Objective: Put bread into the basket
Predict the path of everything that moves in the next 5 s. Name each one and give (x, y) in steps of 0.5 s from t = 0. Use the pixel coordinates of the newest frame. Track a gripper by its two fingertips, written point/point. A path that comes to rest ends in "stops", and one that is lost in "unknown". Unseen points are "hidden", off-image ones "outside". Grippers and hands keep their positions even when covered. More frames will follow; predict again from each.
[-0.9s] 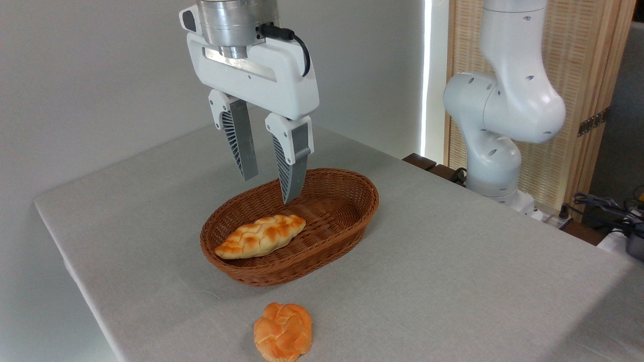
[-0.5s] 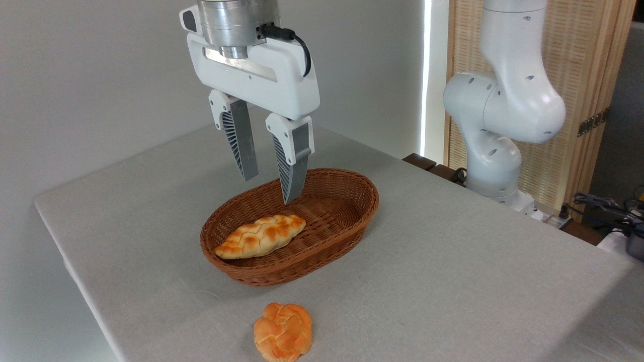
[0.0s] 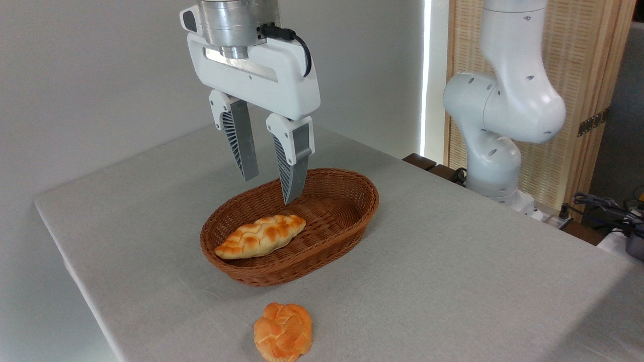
round orange bread roll: (283, 333) (283, 333) (283, 333) (283, 333) (283, 333) (283, 332) (283, 332) (278, 332) (275, 269) (304, 192) (320, 180)
white gripper with gray fingers: (248, 180)/(287, 203) (249, 227)/(291, 252) (250, 275)/(294, 301) (255, 301)/(299, 328) (258, 311)/(301, 339) (256, 321)/(298, 350) (257, 329)/(292, 355) (256, 330)/(283, 350) (255, 265)/(278, 281) (288, 192)/(305, 203) (312, 183)/(319, 191)

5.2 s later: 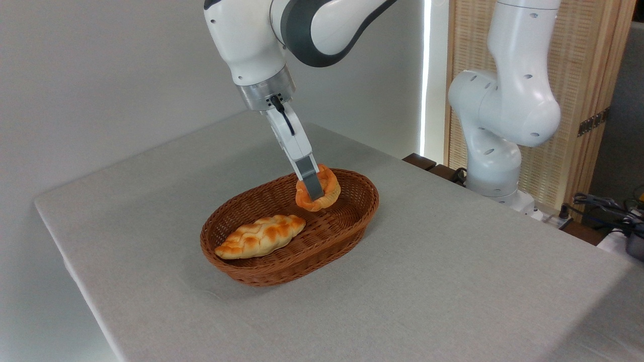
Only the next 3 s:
round orange bread roll: (318, 188) (320, 196) (323, 208) stops
white gripper with gray fingers: (313, 191)/(317, 199) (308, 187)/(314, 201) (278, 171)/(292, 193) (239, 157)/(266, 182) (234, 161)/(267, 187) (235, 163)/(269, 189) (235, 165)/(271, 190)

